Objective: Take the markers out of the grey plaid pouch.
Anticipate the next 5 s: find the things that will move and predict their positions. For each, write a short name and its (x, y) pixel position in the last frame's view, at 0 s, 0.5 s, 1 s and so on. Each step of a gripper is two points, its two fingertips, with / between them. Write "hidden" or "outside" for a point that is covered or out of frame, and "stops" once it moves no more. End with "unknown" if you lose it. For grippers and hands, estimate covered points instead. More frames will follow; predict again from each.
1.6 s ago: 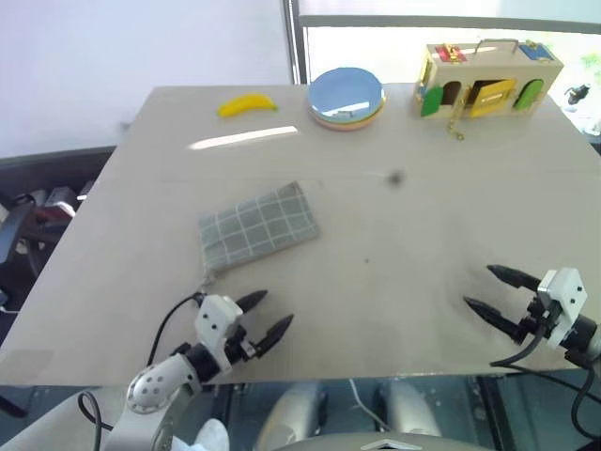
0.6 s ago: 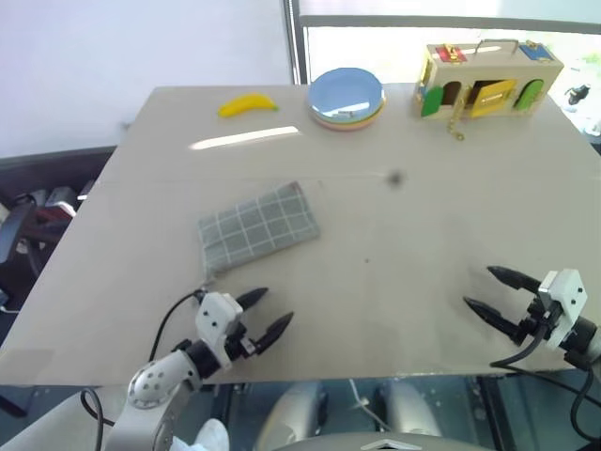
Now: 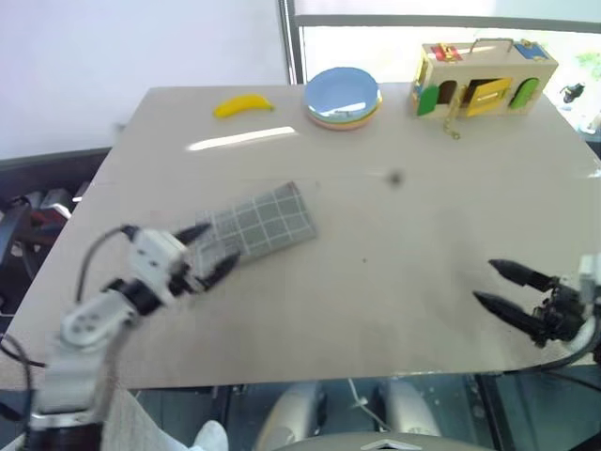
grey plaid pouch: (257, 227) (263, 227) (268, 226) (271, 223) (266, 220) (263, 222) (267, 223) (293, 218) (317, 211) (323, 195) (332, 196)
left gripper: (212, 224)/(241, 251) (218, 231)/(237, 258) (224, 239)/(232, 264) (244, 247)/(246, 260) (270, 241)/(272, 250) (205, 211)/(222, 248) (201, 220)/(211, 257) (243, 214)/(256, 250) (307, 223)/(315, 254) (325, 222)/(323, 227) (333, 219)/(332, 225)
right gripper: (488, 261)/(472, 292) (479, 264)/(467, 299) (469, 266)/(462, 306) (461, 265)/(456, 306) (455, 262)/(450, 304) (455, 261)/(447, 303) (454, 264)/(444, 305) (453, 262)/(443, 302) (450, 262)/(440, 302) (449, 259)/(438, 300) (425, 249)/(416, 275)

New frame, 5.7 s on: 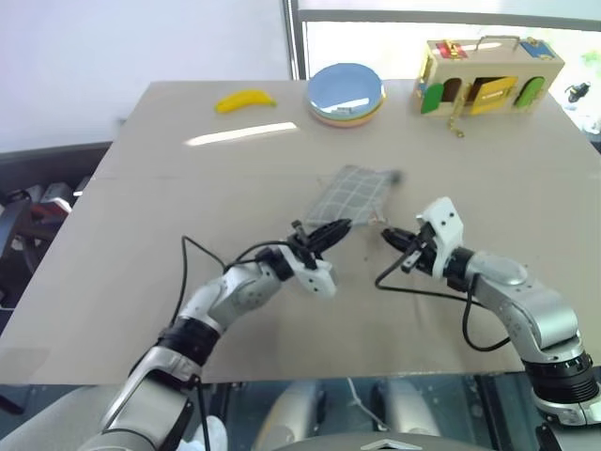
grey plaid pouch: (351, 197) (351, 196) (351, 195) (350, 197) (349, 198) (348, 199) (359, 199) (379, 206) (384, 208) (386, 208) (391, 210)
left gripper: (351, 220)/(350, 225) (351, 215)/(355, 232) (350, 207)/(360, 240) (345, 205)/(358, 240) (333, 204)/(348, 235) (324, 210)/(337, 228) (336, 217)/(339, 223) (337, 219)/(339, 224) (338, 219)/(341, 225) (340, 219)/(344, 225) (344, 220)/(347, 226)
right gripper: (384, 230)/(381, 234) (382, 217)/(379, 222) (380, 201)/(378, 206) (368, 203)/(366, 207) (357, 207)/(355, 212) (347, 210)/(346, 215) (369, 204)/(367, 208) (448, 188)/(446, 193) (440, 192)/(438, 196) (406, 201)/(404, 205) (370, 213)/(368, 217)

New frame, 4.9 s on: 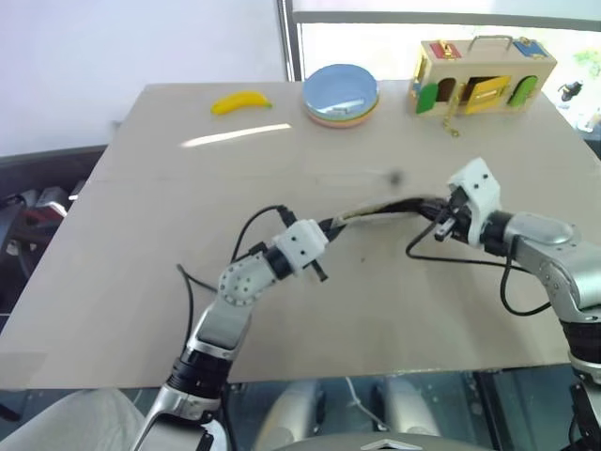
grey plaid pouch: (387, 209) (401, 229) (414, 251) (414, 254) (407, 250) (404, 245) (413, 242) (423, 256) (417, 265) (411, 274) (408, 259)
left gripper: (342, 219)/(346, 225) (356, 232)/(360, 238) (372, 248)/(376, 253) (376, 253)/(380, 258) (374, 255)/(378, 260) (374, 255)/(378, 260) (380, 250)/(384, 254) (388, 253)/(391, 256) (384, 262)/(387, 266) (380, 272)/(383, 275) (371, 268)/(374, 272)
right gripper: (379, 208)/(377, 211) (381, 229)/(380, 233) (395, 248)/(395, 253) (392, 252)/(392, 260) (388, 252)/(388, 260) (386, 250)/(386, 259) (393, 243)/(393, 251) (411, 241)/(411, 254) (402, 252)/(403, 265) (393, 264)/(394, 277) (400, 259)/(400, 266)

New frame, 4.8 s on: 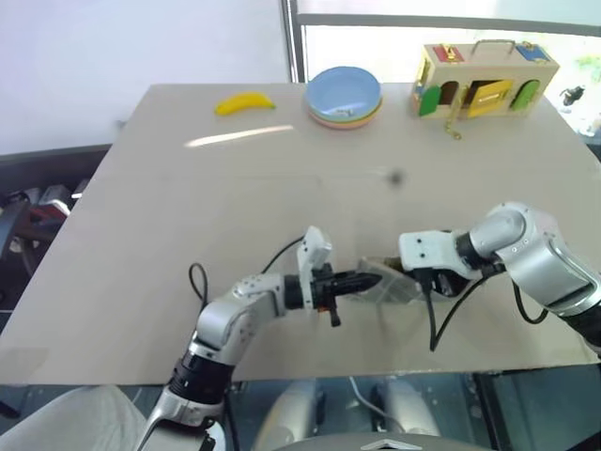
grey plaid pouch: (413, 277) (402, 237) (394, 219) (386, 213) (384, 207) (395, 220) (407, 255) (404, 287) (402, 289) stops
black marker with red cap: hidden hidden (457, 259) (505, 257) (504, 267) (503, 269) (502, 268) (500, 266) (499, 267) hidden hidden
green marker: hidden hidden (394, 230) hidden hidden hidden hidden (406, 287) hidden hidden hidden
left gripper: (379, 274)/(382, 278) (361, 256)/(365, 261) (354, 235)/(358, 239) (350, 232)/(354, 236) (351, 227)/(355, 231) (362, 236)/(365, 240) (367, 254)/(370, 257) (367, 279)/(370, 283) (364, 280)/(367, 284) stops
right gripper: (393, 268)/(394, 277) (410, 251)/(410, 256) (440, 251)/(439, 257) (483, 234)/(479, 241) (444, 198)/(439, 208) (401, 215)/(399, 222) (412, 244)/(412, 260) (398, 275)/(399, 294) (385, 278)/(387, 296) (379, 279)/(381, 293) (381, 279)/(382, 293)

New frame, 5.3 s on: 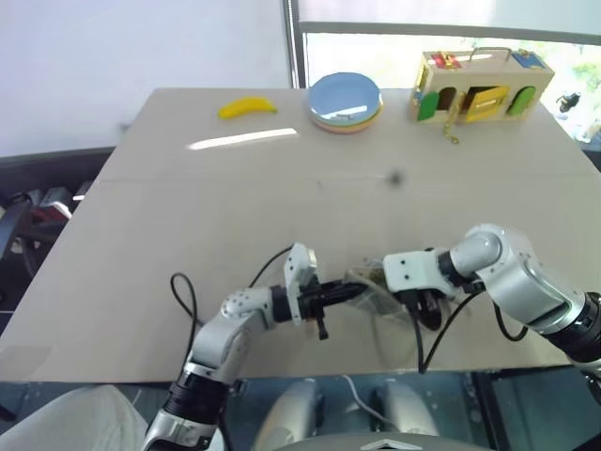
grey plaid pouch: (400, 288) (398, 279) (396, 269) (394, 288) (392, 287) (396, 267) (401, 245) (384, 202) (359, 185) (329, 185) (308, 188)
green marker: (394, 284) hidden hidden (394, 286) hidden hidden (398, 257) hidden hidden (450, 272) (450, 272)
left gripper: (364, 283)/(368, 287) (363, 283)/(367, 287) (358, 266)/(362, 270) (361, 287)/(363, 290) (358, 288)/(362, 292) (359, 277)/(363, 281) (362, 256)/(365, 260) (353, 225)/(357, 233) (331, 212)/(335, 220) (300, 210)/(305, 217) (280, 214)/(285, 221)
right gripper: (382, 279)/(383, 292) (380, 275)/(381, 284) (389, 261)/(390, 274) (383, 278)/(385, 292) (376, 281)/(377, 290) (382, 269)/(383, 278) (388, 253)/(388, 261) (378, 227)/(376, 234) (404, 233)/(399, 242) (453, 262)/(447, 274) (483, 252)/(464, 280)

